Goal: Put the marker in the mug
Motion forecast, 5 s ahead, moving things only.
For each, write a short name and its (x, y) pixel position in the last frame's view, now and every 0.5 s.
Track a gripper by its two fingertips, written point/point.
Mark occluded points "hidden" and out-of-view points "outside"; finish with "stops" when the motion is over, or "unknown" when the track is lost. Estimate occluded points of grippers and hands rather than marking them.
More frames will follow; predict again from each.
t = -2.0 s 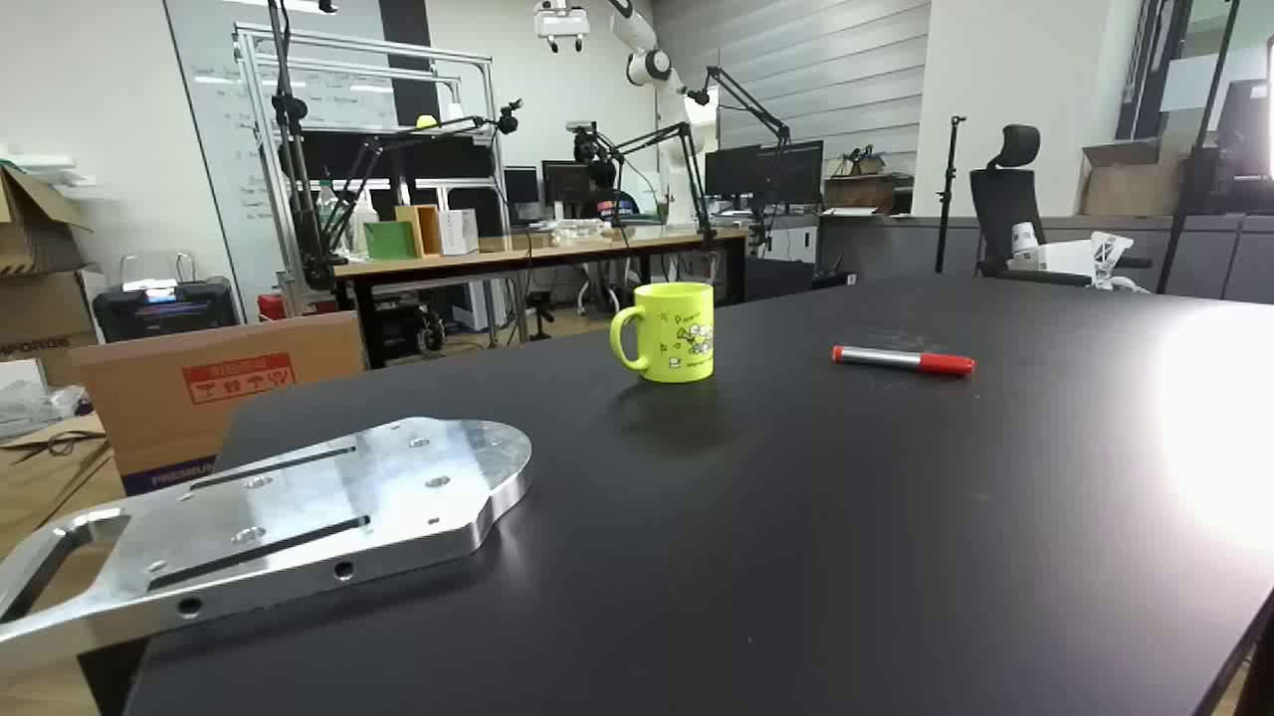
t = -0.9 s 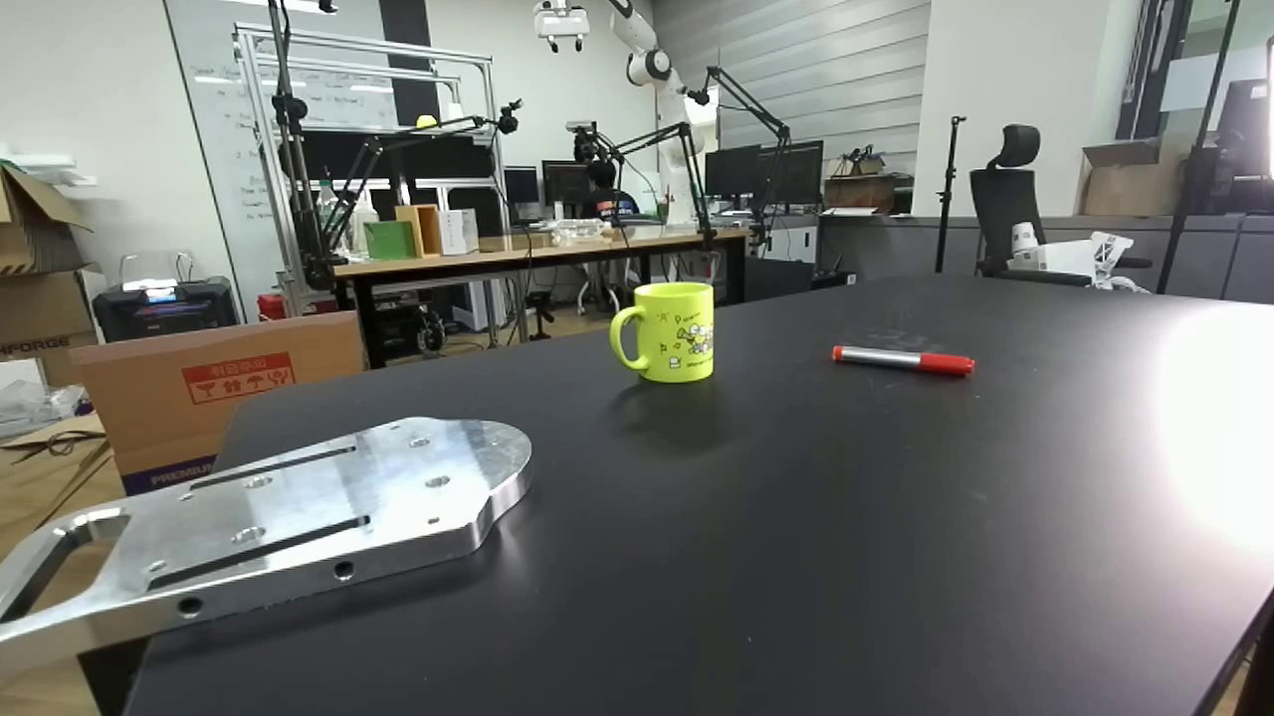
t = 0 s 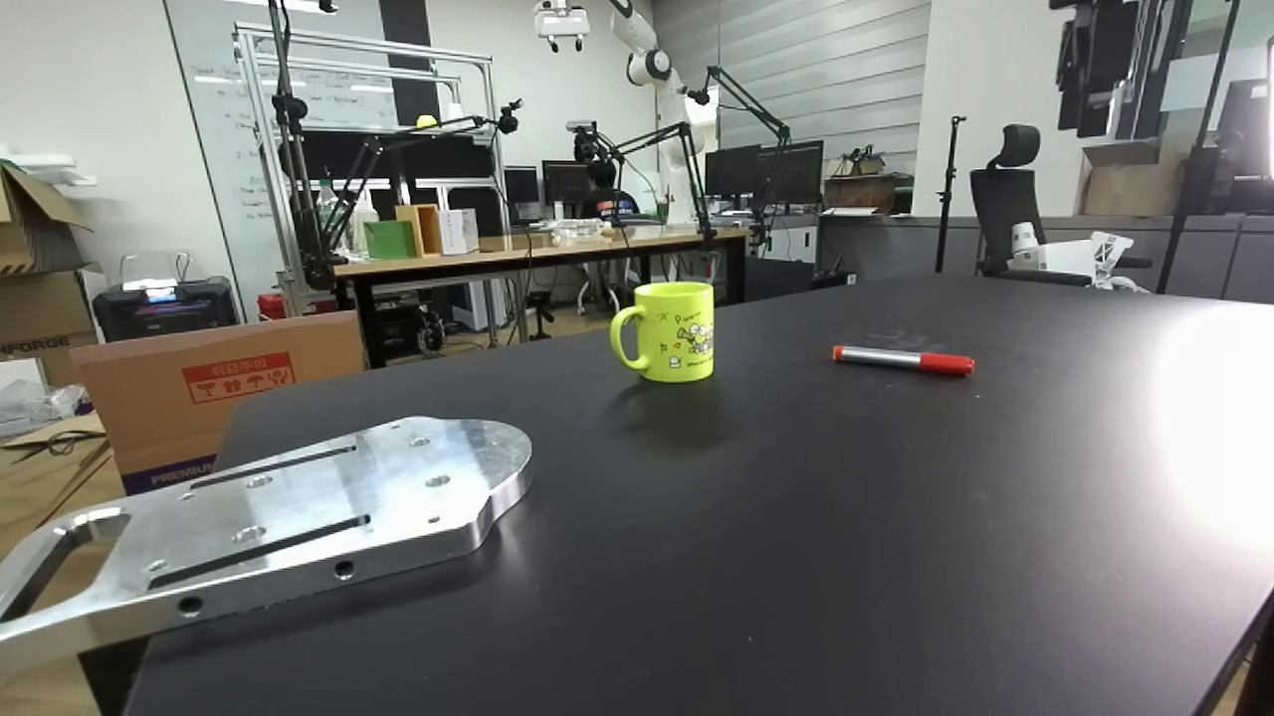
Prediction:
red and white marker: (904, 360) (904, 360) (904, 360) (904, 360) (904, 360) (904, 360) (906, 360) (921, 357) (946, 296) (962, 211) (949, 187)
gripper: (1068, 128)/(1088, 135) (1029, 154)/(1044, 166) (983, 206)/(975, 212) (976, 221)/(965, 228) (938, 254)/(934, 266) (926, 303)/(921, 323) (933, 346)/(930, 363) (949, 367)/(946, 372) (991, 314)/(986, 316) (1007, 208)/(997, 203) (992, 179)/(980, 170)

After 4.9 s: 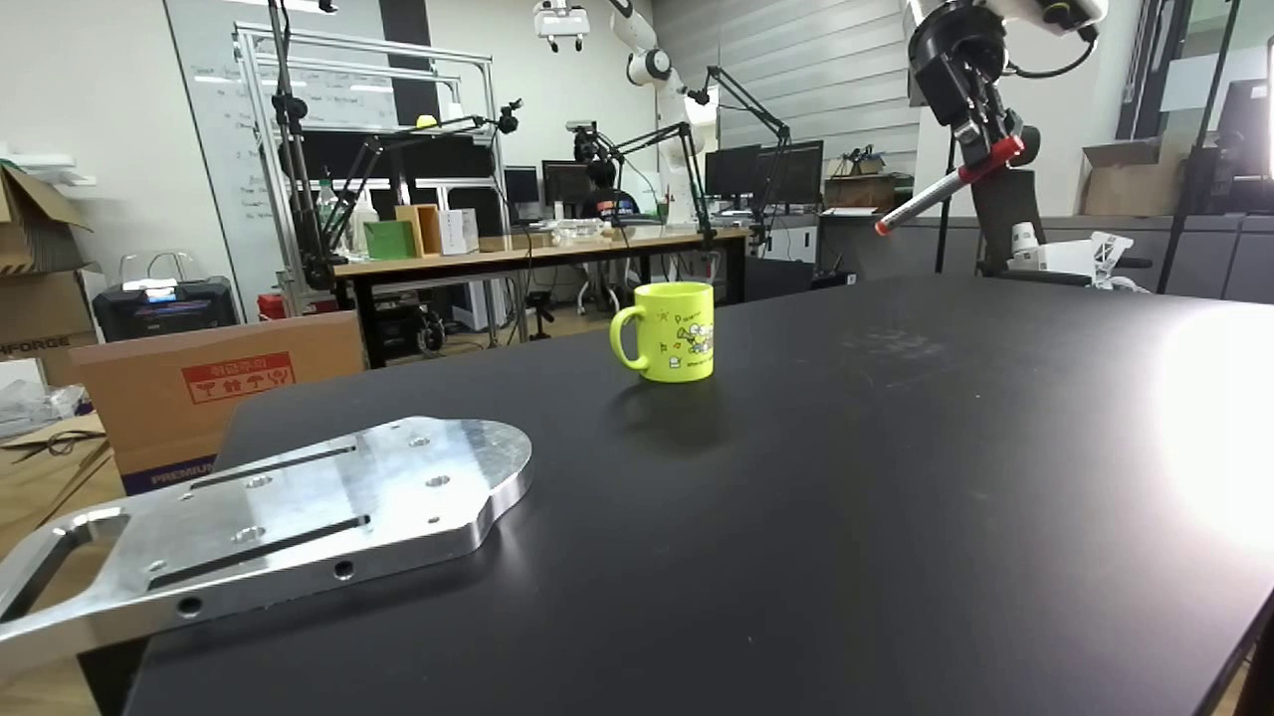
red and white marker: (950, 187) (946, 187) (885, 149) (821, 108) (778, 123) (745, 145) (742, 184) (729, 202) (722, 215) (718, 228) (717, 233)
gripper: (994, 177)/(981, 168) (988, 178)/(976, 169) (971, 143)/(958, 131) (863, 84)/(845, 70) (784, 101)/(764, 89) (769, 122)/(750, 112) (764, 166)/(745, 156) (749, 180)/(731, 170) (743, 196)/(725, 186) (738, 210)/(721, 200) (737, 215)/(720, 205)

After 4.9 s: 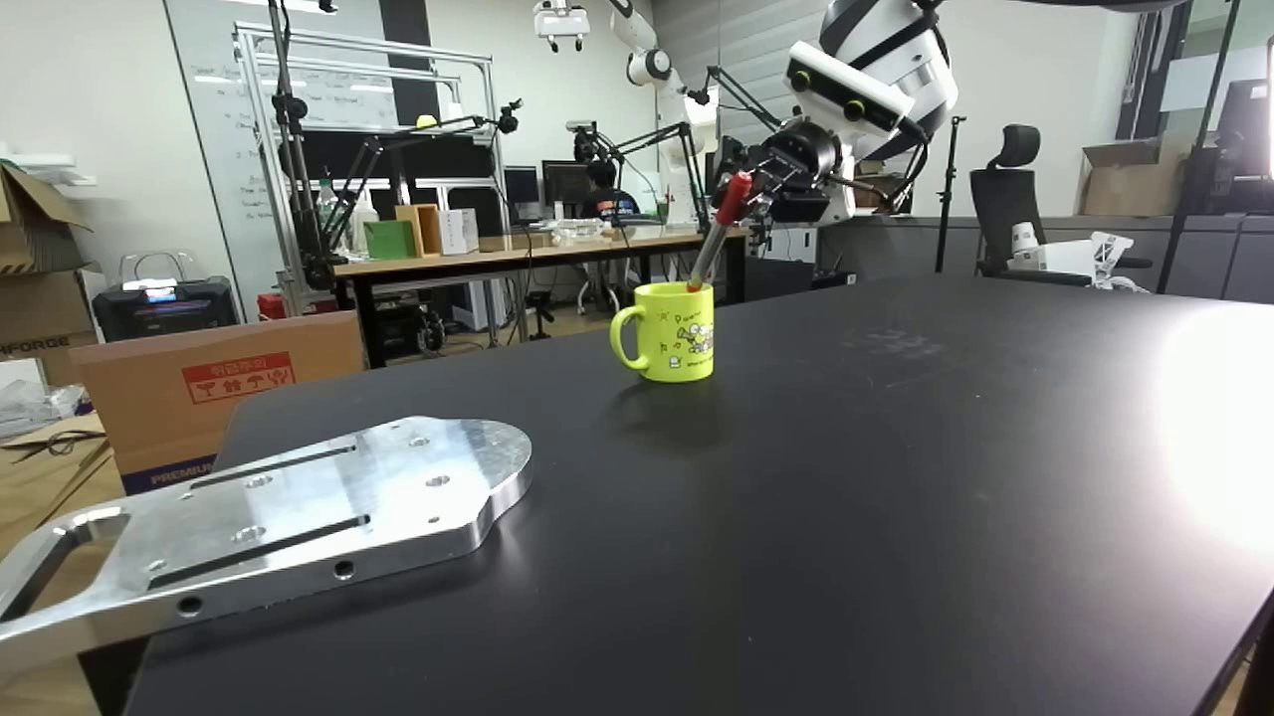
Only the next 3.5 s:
red and white marker: (717, 233) (717, 233) (717, 233) (716, 239) (712, 260) (709, 276) (700, 292) (685, 314)
gripper: (737, 215)/(720, 205) (737, 215)/(720, 205) (737, 216)/(720, 205) (736, 221)/(719, 210) (734, 243)/(718, 232) (730, 256)/(714, 245) (730, 260)/(715, 249) (744, 254)/(699, 220)

